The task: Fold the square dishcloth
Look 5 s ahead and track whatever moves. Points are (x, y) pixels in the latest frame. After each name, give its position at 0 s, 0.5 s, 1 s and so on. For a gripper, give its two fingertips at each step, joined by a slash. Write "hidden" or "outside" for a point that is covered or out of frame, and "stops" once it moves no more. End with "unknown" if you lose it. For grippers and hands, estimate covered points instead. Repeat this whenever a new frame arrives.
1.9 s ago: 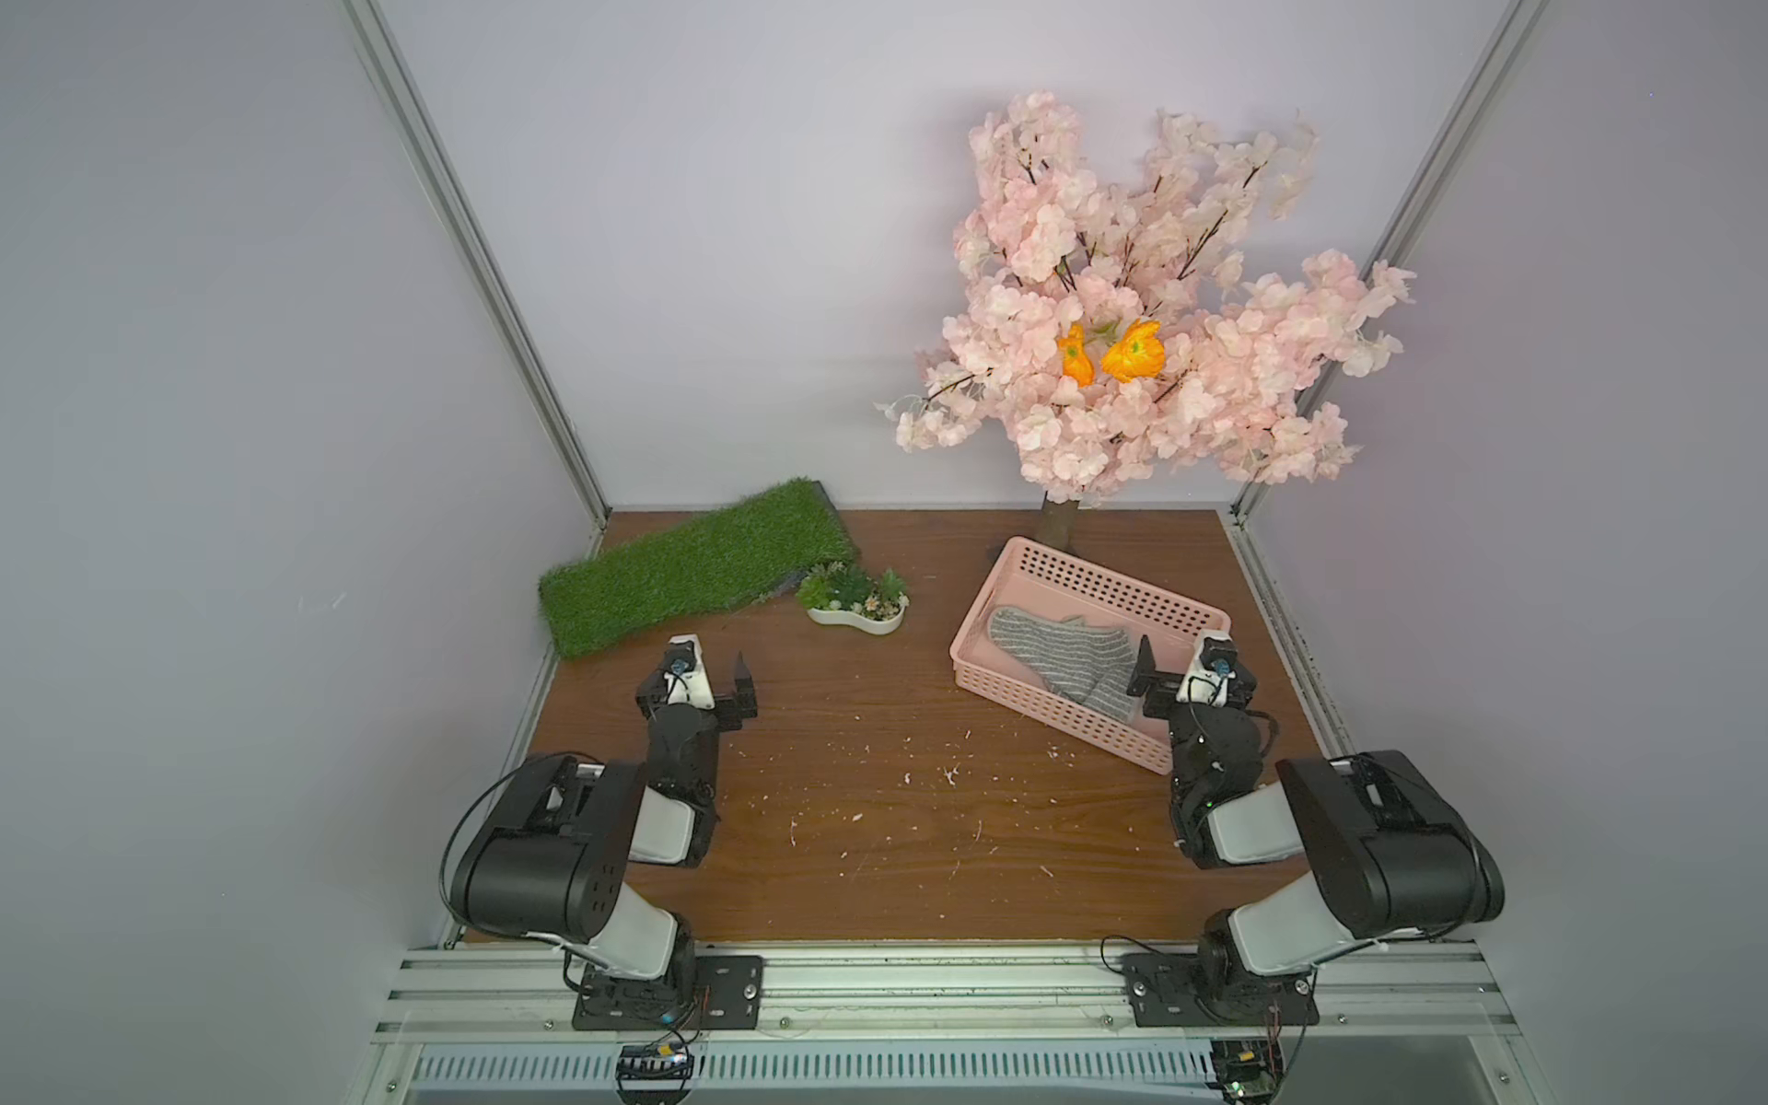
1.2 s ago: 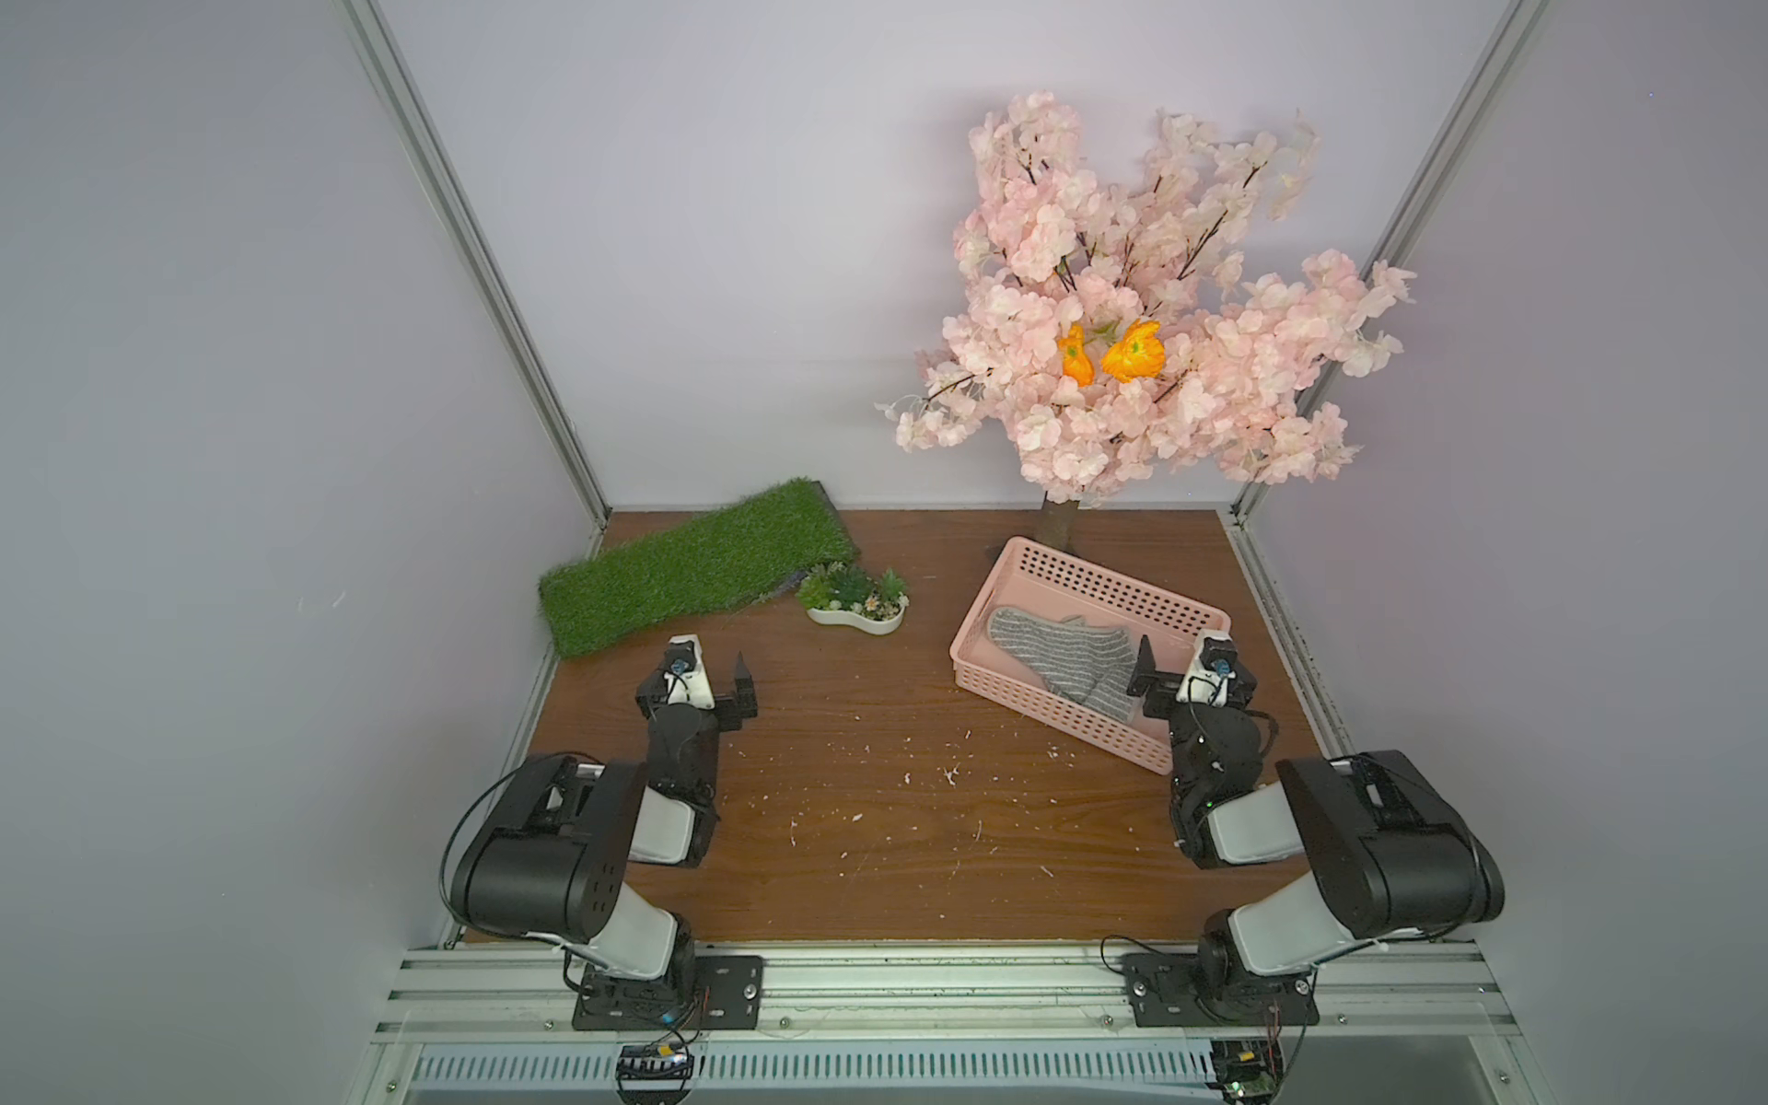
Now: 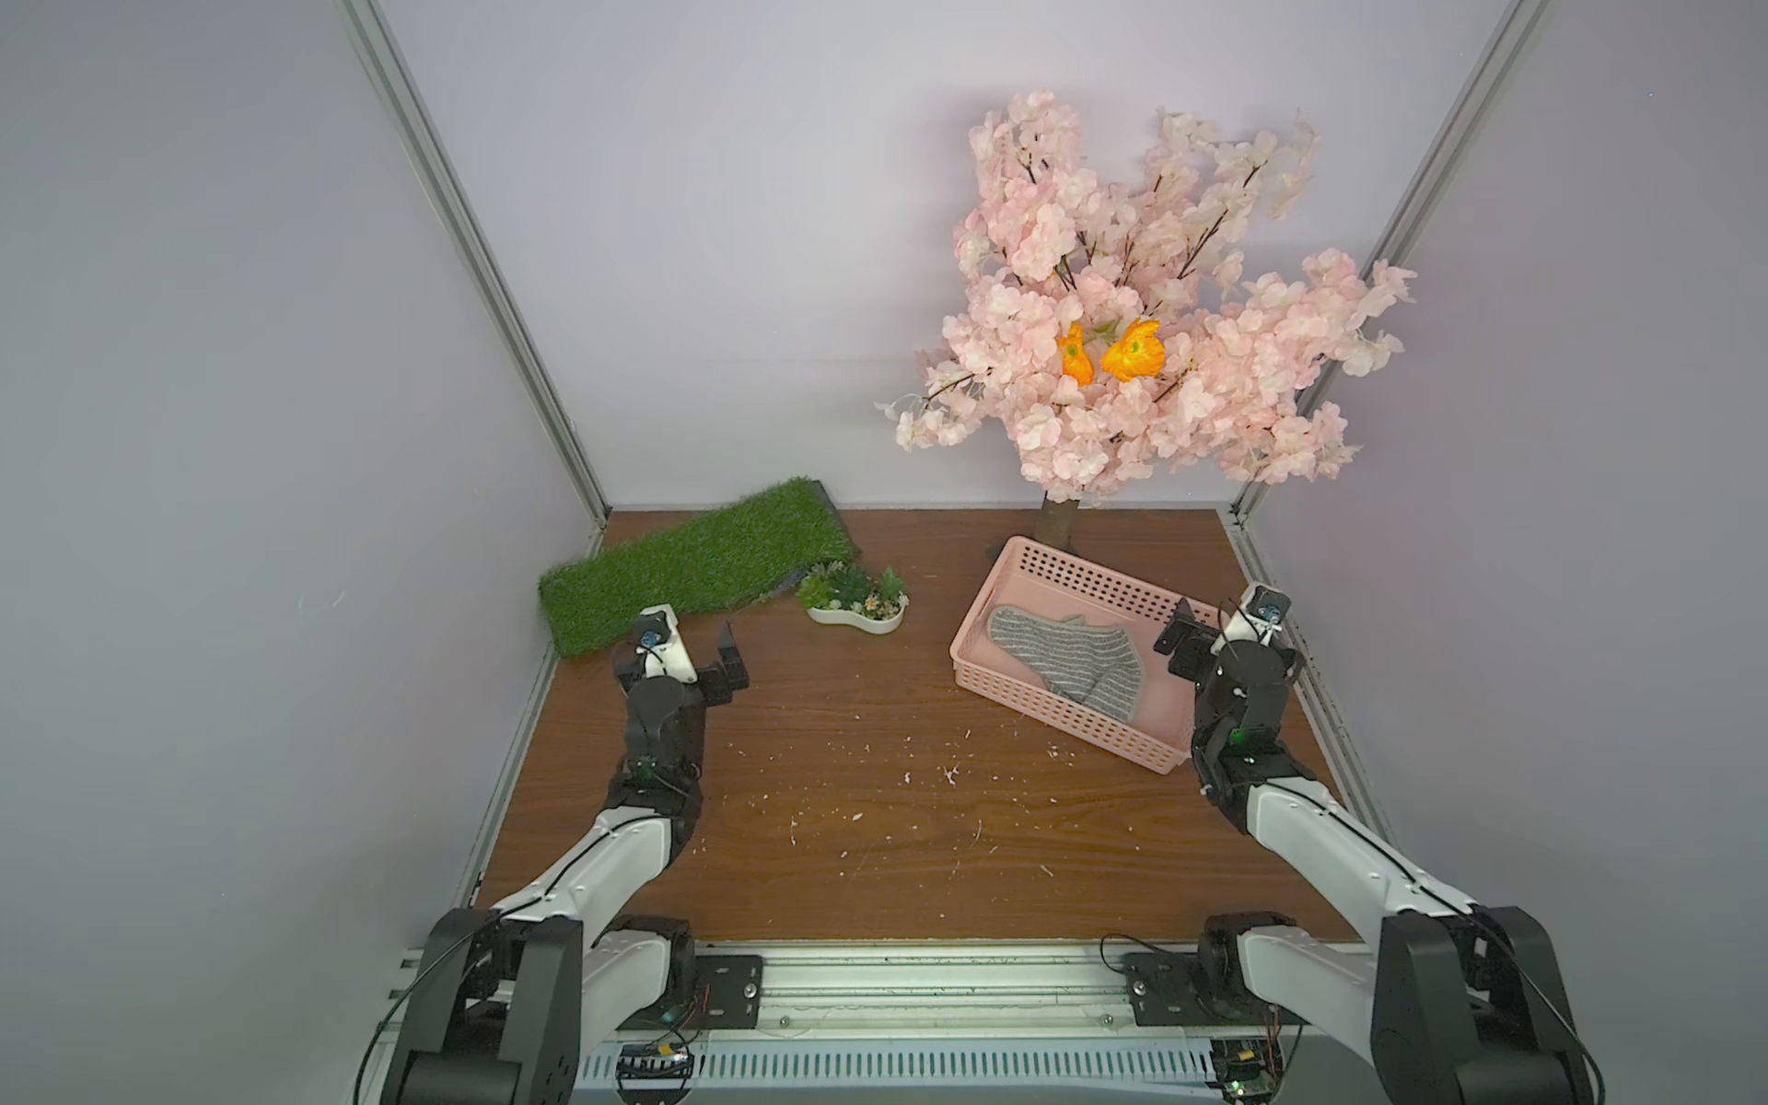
grey striped dishcloth: (1072, 657) (1072, 657) (1072, 657) (1082, 648) (1096, 619) (1011, 596) (850, 671) (829, 719) (885, 729) (900, 732) (903, 730)
robot's left gripper: (654, 639)/(724, 625) (680, 662)/(741, 643) (694, 683)/(747, 660) (693, 686)/(744, 661) (690, 680)/(741, 652) (692, 688)/(742, 658) (661, 685)/(708, 641) (642, 690)/(688, 640) (720, 691)/(771, 659) (746, 684)/(795, 657) (751, 688)/(796, 663)
robot's right gripper: (1182, 601)/(1251, 629) (1143, 612)/(1202, 635) (1114, 636)/(1166, 657) (1134, 649)/(1135, 649) (1137, 572)/(1137, 572) (1043, 523)/(1043, 523) (836, 594)/(837, 594) (832, 654)/(832, 654) (965, 675)/(965, 675) (959, 676)/(961, 676) (984, 683)/(988, 683)

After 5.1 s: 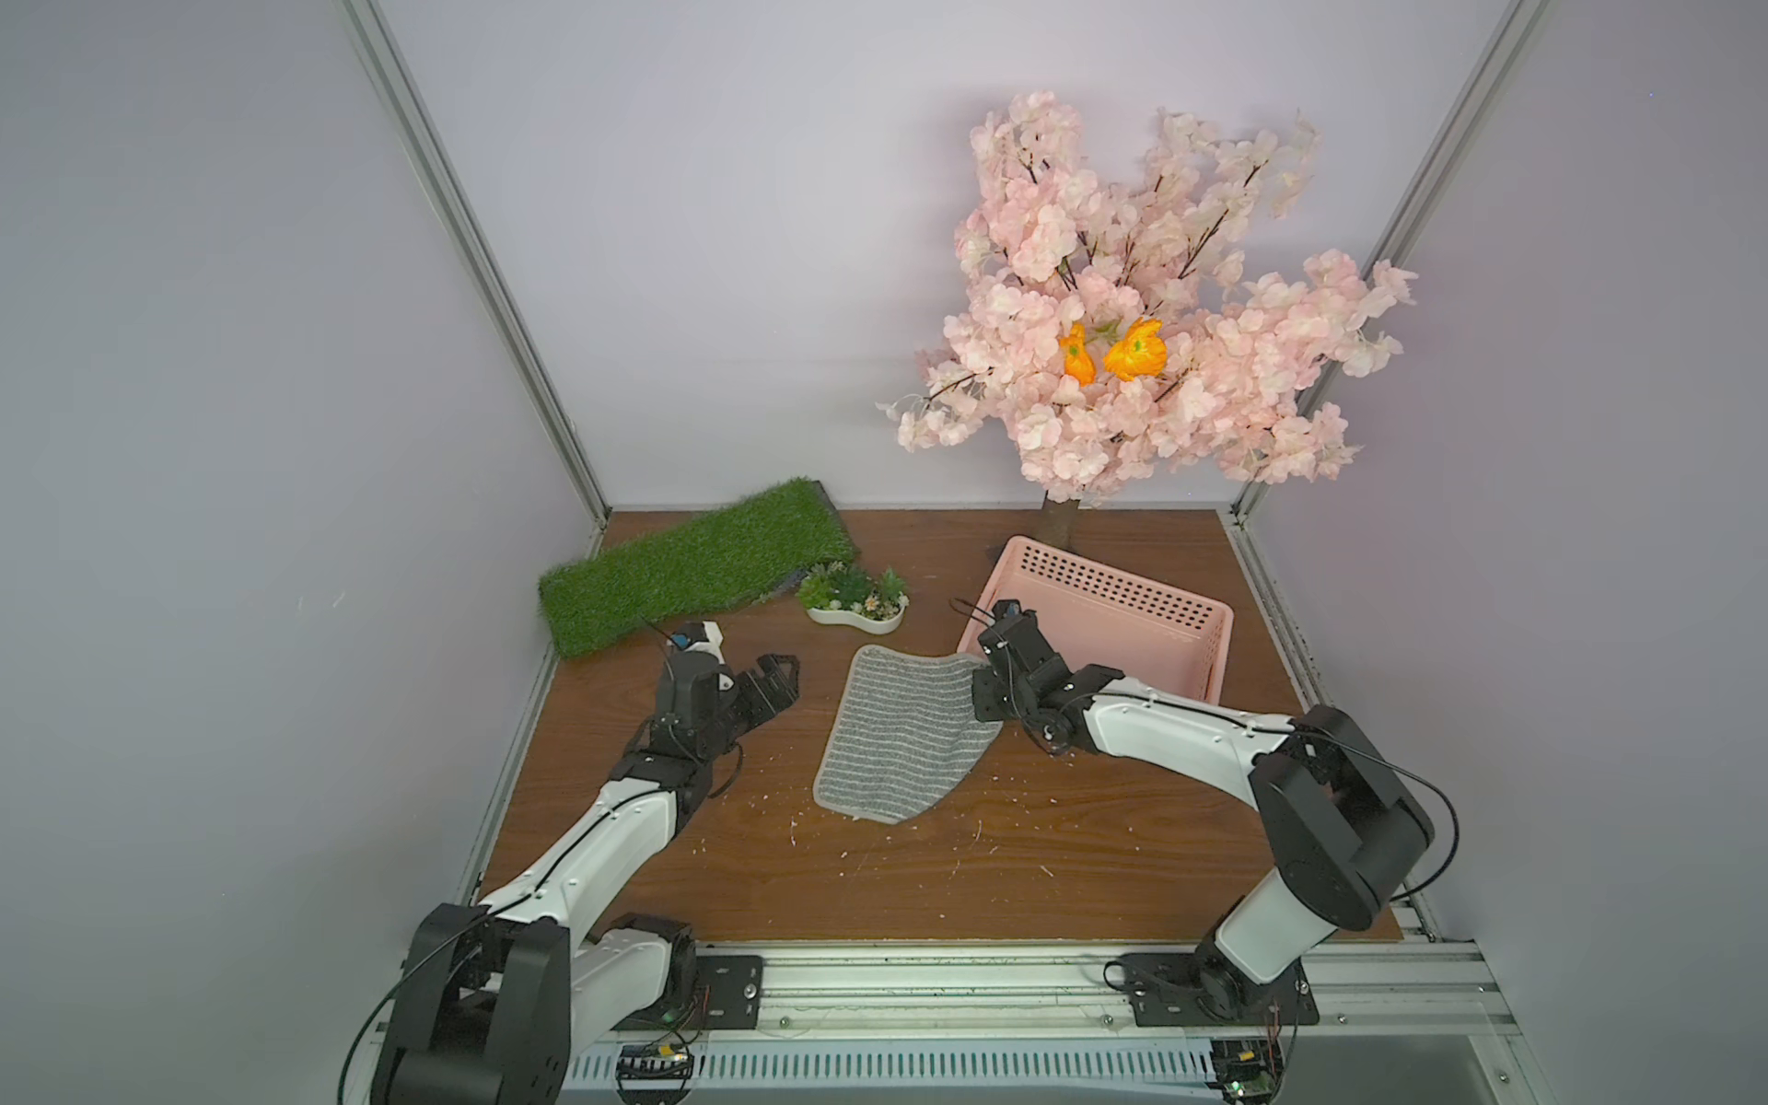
grey striped dishcloth: (903, 729) (909, 727) (907, 727) (908, 729) (910, 733) (900, 731) (879, 725) (867, 720) stops
robot's left gripper: (751, 687)/(796, 662) (779, 670)/(822, 653) (830, 654)/(872, 651) (845, 646)/(883, 649) (871, 652)/(871, 652) (812, 656)/(812, 656) (773, 663)/(773, 663) stops
robot's right gripper: (987, 683)/(992, 683) (990, 679)/(1002, 678) (981, 677)/(995, 676) (978, 676)/(993, 675) (975, 673)/(996, 672) (959, 662)/(987, 658) (879, 630)/(906, 621) (894, 631)/(919, 624) stops

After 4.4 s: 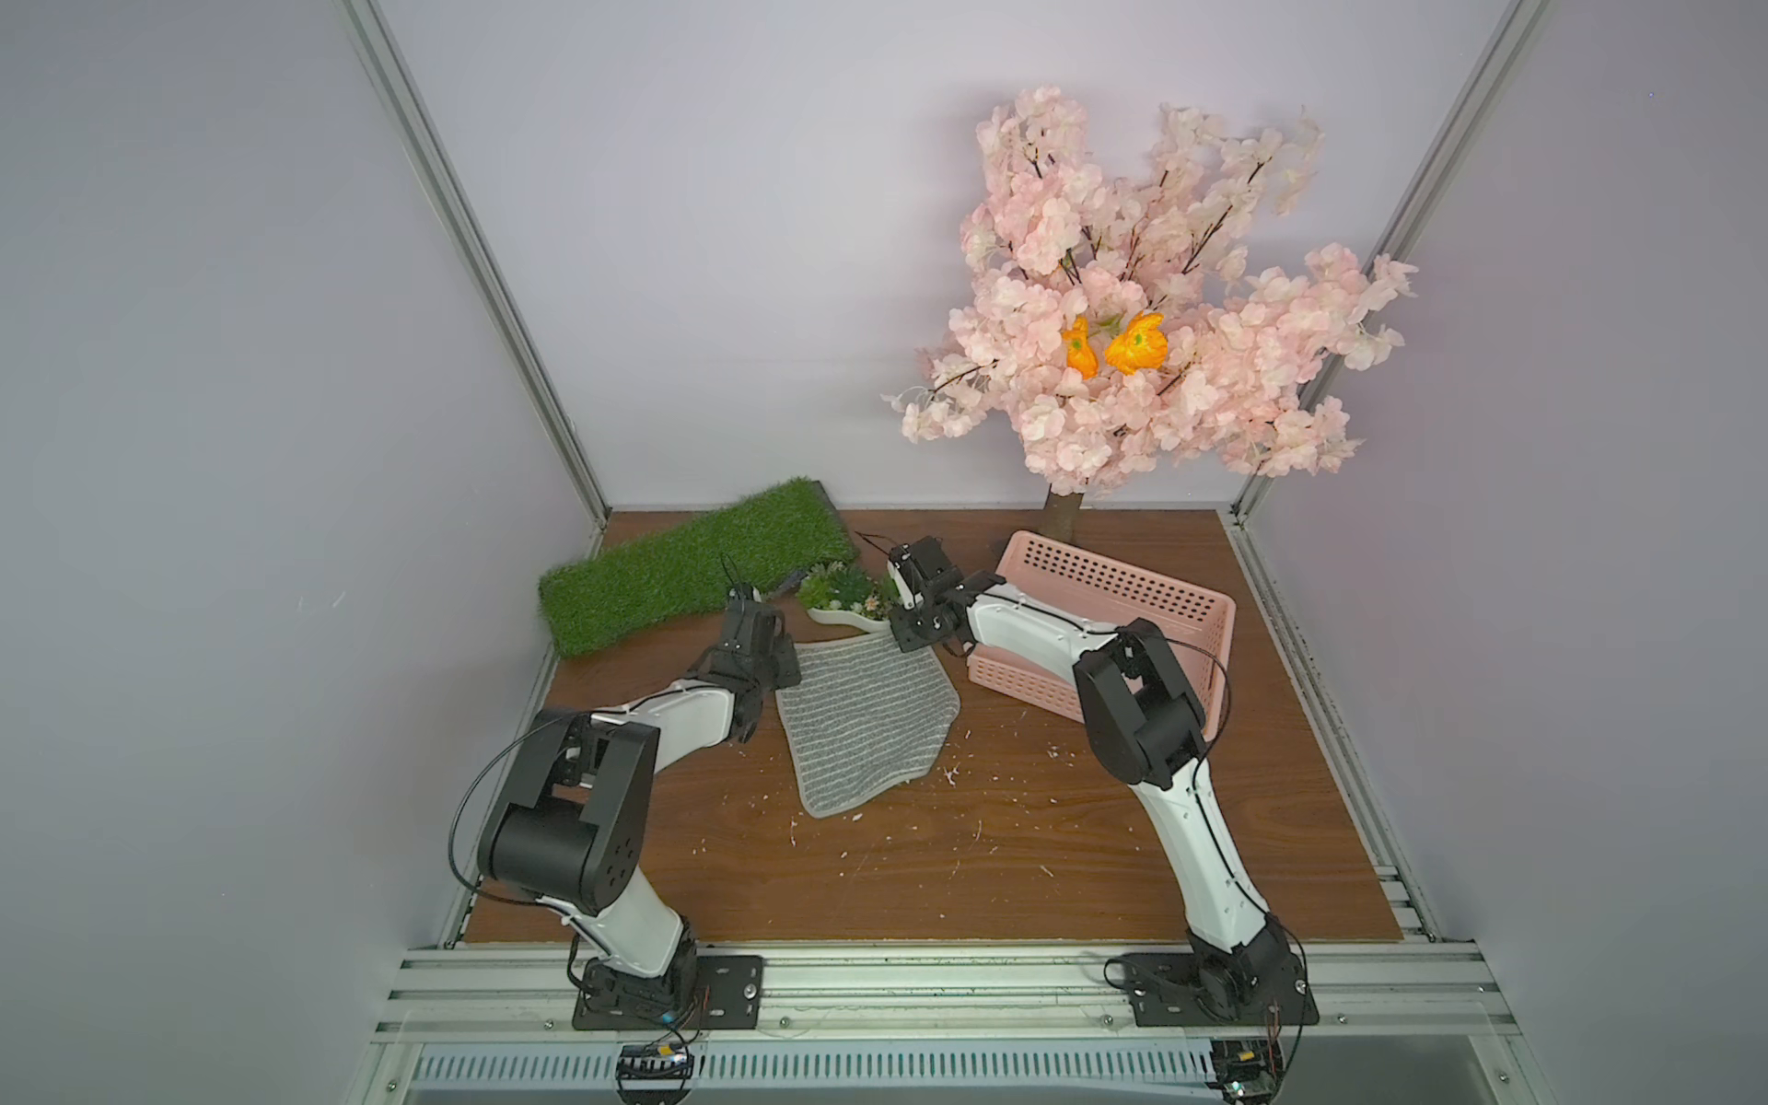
grey striped dishcloth: (867, 715) (866, 714) (865, 713) (869, 720) (875, 733) (881, 746) (877, 746) (864, 737) (844, 720) (822, 702) (804, 689)
robot's left gripper: (775, 652)/(775, 652) (775, 651)/(775, 651) (775, 647)/(775, 647) (771, 625)/(771, 625) (760, 612)/(760, 612) (774, 639)/(774, 639) (778, 697)/(778, 697) (775, 666)/(775, 666) (750, 632)/(750, 632) (717, 632)/(717, 632) (724, 607)/(724, 607)
robot's right gripper: (903, 629)/(915, 626) (899, 627)/(919, 621) (904, 632)/(913, 629) (916, 628)/(916, 628) (913, 633)/(913, 633) (959, 648)/(960, 648) (969, 726)/(969, 726) (937, 653)/(937, 653) (887, 599)/(887, 599) (869, 609)/(869, 609) (854, 616)/(854, 616)

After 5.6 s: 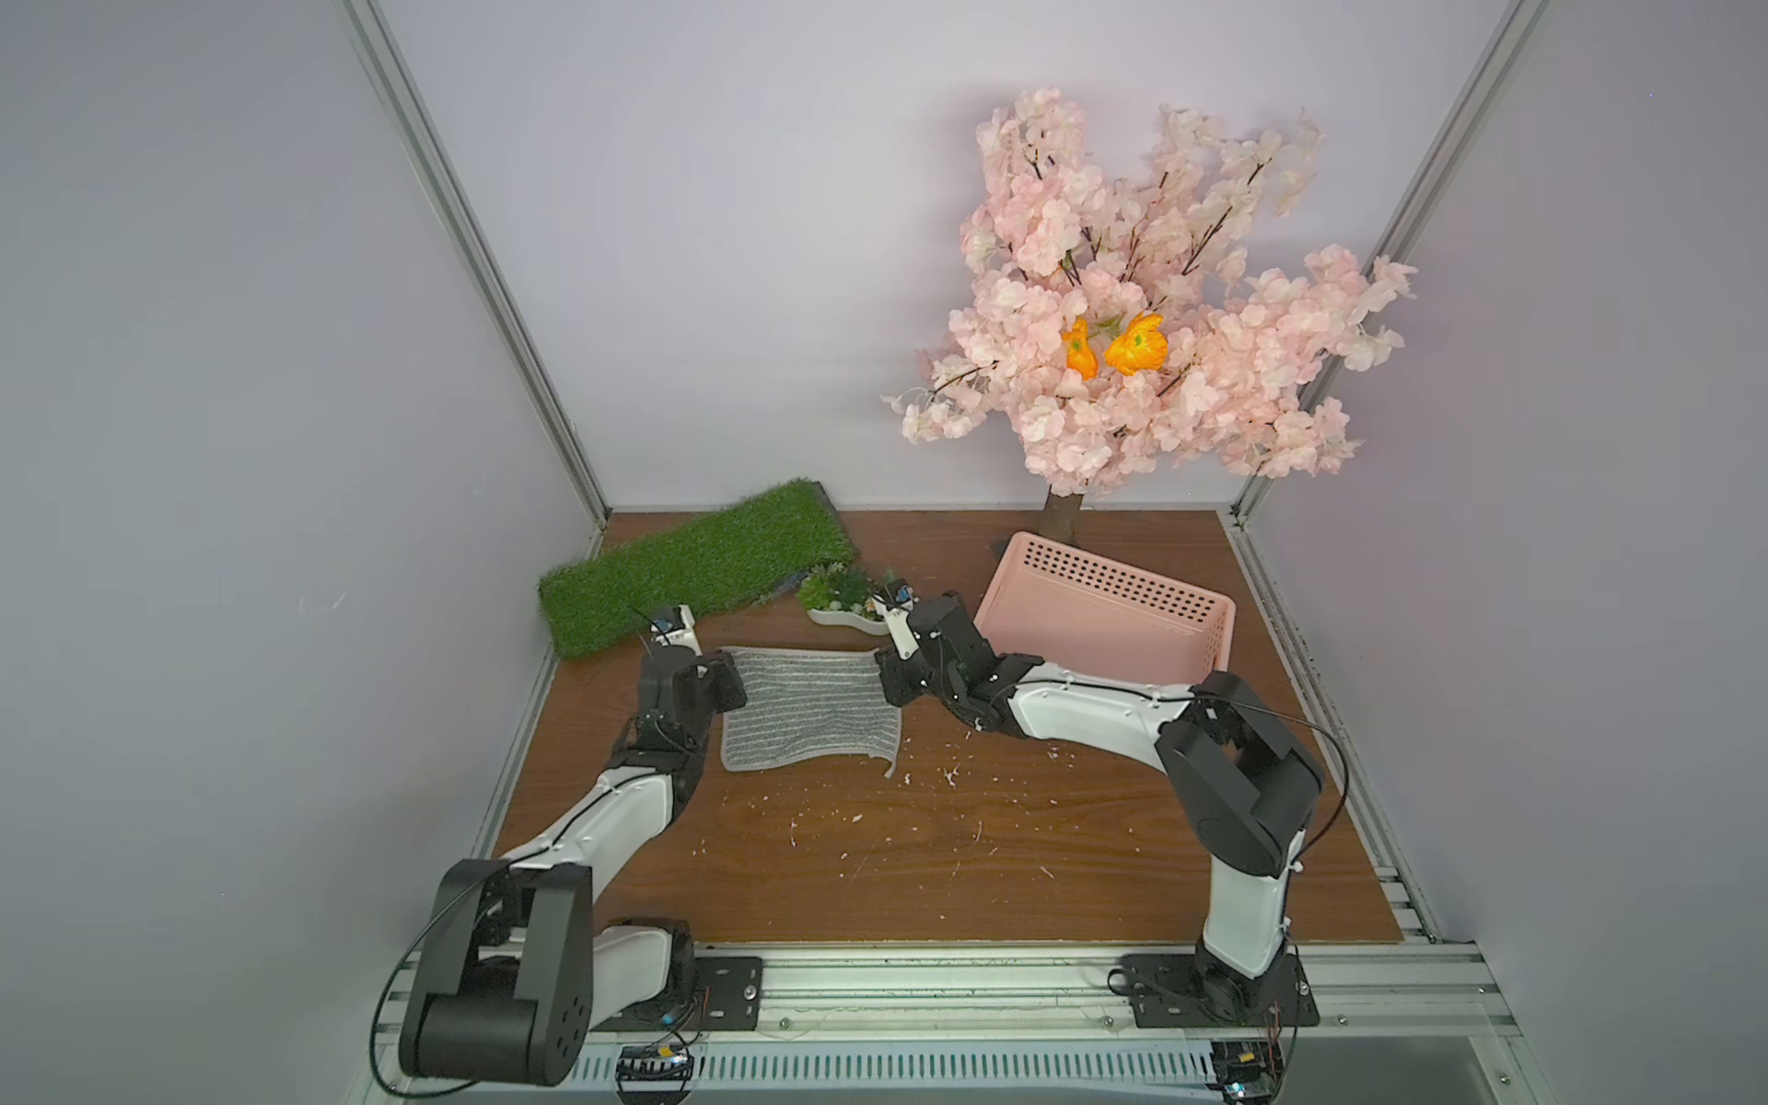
grey striped dishcloth: (809, 704) (809, 721) (812, 726) (810, 731) (809, 732) (818, 732) (851, 743) (890, 755) stops
robot's left gripper: (719, 653)/(719, 653) (719, 685)/(719, 685) (706, 726)/(733, 708) (679, 729)/(712, 697) (714, 713)/(745, 687) (745, 731)/(769, 709) (783, 725)/(807, 708) (798, 710)/(823, 693) (788, 716)/(816, 701) (791, 744)/(821, 733) (784, 751)/(810, 741)
robot's right gripper: (878, 656)/(878, 656) (874, 704)/(874, 704) (873, 719)/(885, 714) (877, 732)/(895, 723) (869, 729)/(879, 726) (872, 763)/(879, 761) (908, 778)/(915, 777) (963, 785)/(978, 784) (986, 753)/(1010, 757) (979, 765)/(996, 768) (978, 763)/(988, 765)

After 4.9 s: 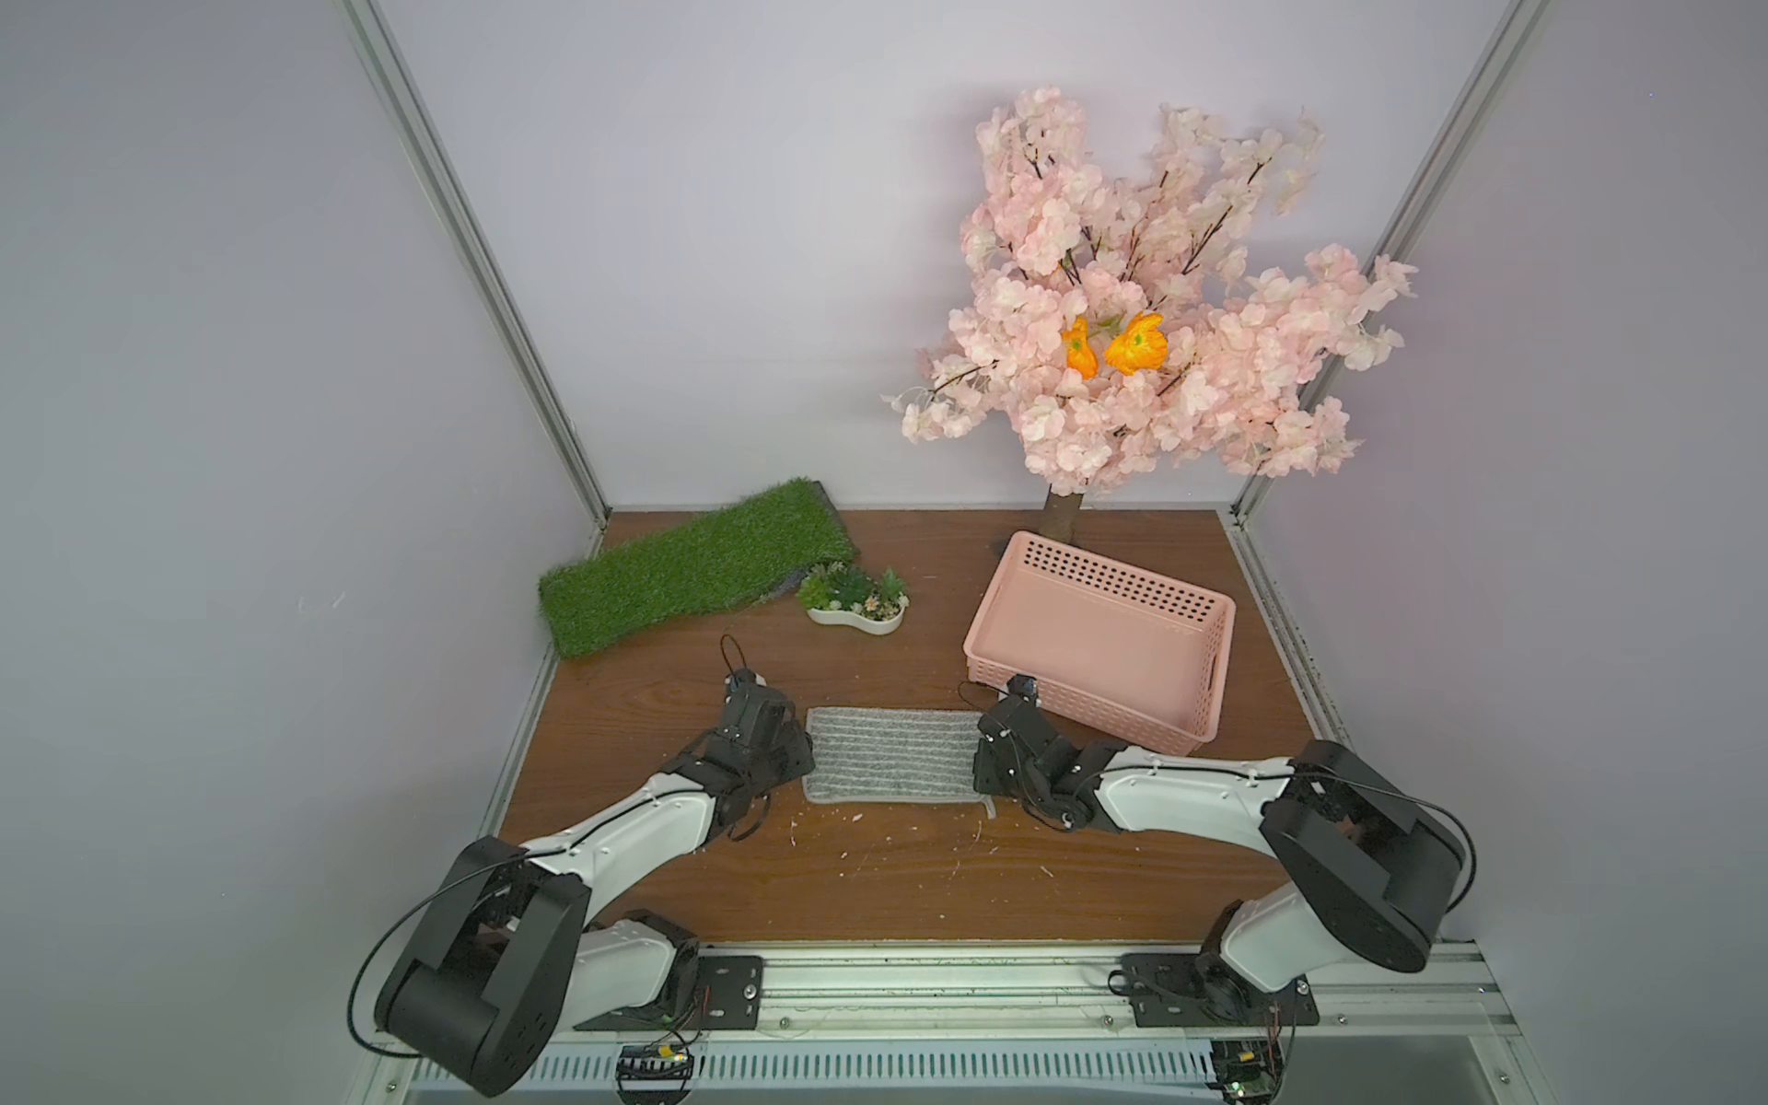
grey striped dishcloth: (898, 757) (898, 757) (909, 754) (889, 749) (881, 746) (881, 743) (881, 743) (881, 743) (870, 741) stops
robot's left gripper: (784, 750)/(811, 740) (793, 754)/(816, 745) (823, 748)/(827, 747) (831, 747)/(831, 747) (841, 745)/(841, 745) (843, 746)/(843, 746) (844, 746)/(844, 746) (844, 746)/(844, 746) (832, 744)/(832, 744) (810, 730)/(819, 725) (805, 701)/(815, 696)
robot's right gripper: (977, 762)/(989, 765) (979, 762)/(980, 762) (987, 747)/(987, 747) (924, 736)/(924, 736) (875, 738)/(876, 738) (858, 739)/(858, 739) (849, 744)/(850, 744) (838, 744)/(854, 740) (865, 705)/(882, 704) (897, 721)/(901, 721) (871, 737)/(872, 737)

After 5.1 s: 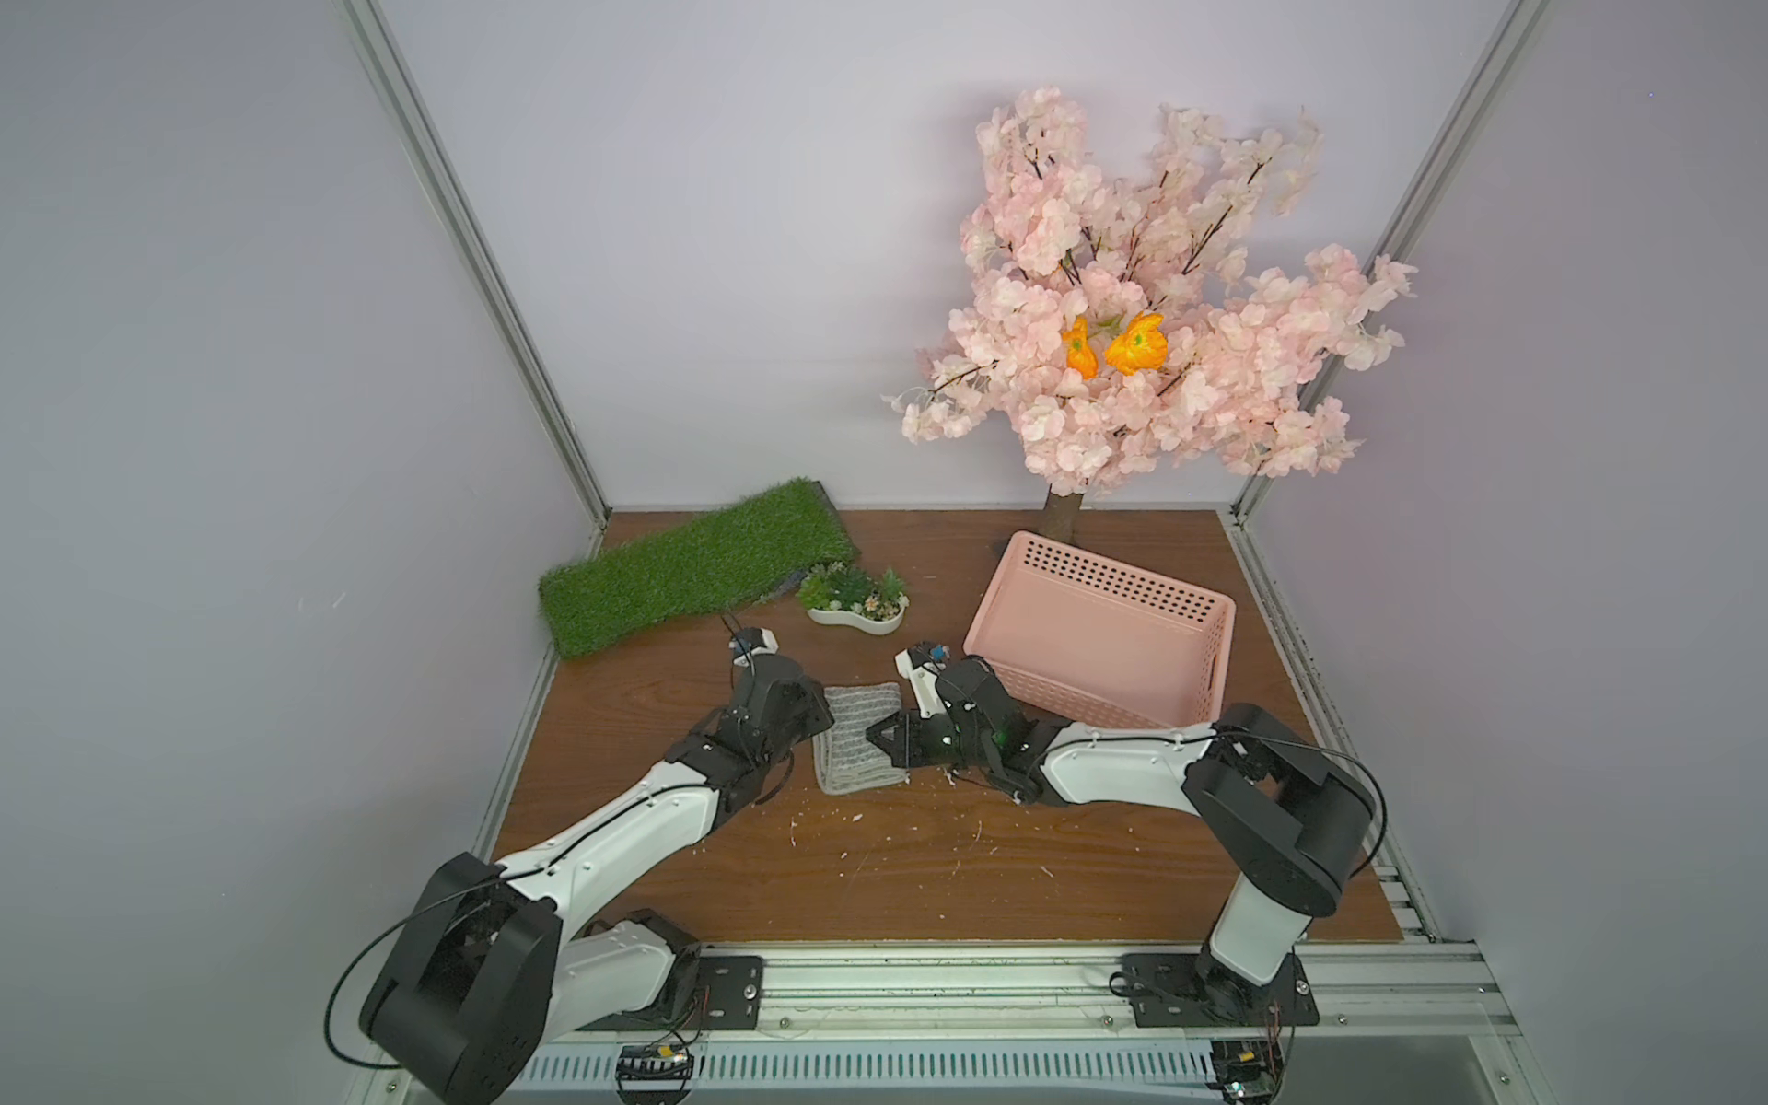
robot's left gripper: (812, 693)/(823, 688) (845, 696)/(860, 691) (832, 710)/(847, 704) (835, 697)/(853, 690) (829, 755)/(839, 750) (831, 759)/(836, 756) (832, 757)/(835, 756) (832, 757)/(835, 756) (827, 754)/(835, 750) (832, 697)/(842, 693) (830, 687)/(839, 684)
robot's right gripper: (868, 735)/(869, 735) (865, 742)/(866, 742) (879, 770)/(880, 770) (880, 771)/(883, 771) (858, 713)/(861, 713) (851, 718)/(854, 718) (863, 700)/(865, 700) (870, 687)/(873, 687) (870, 667)/(878, 667) (874, 672)/(881, 671) (862, 731)/(868, 730)

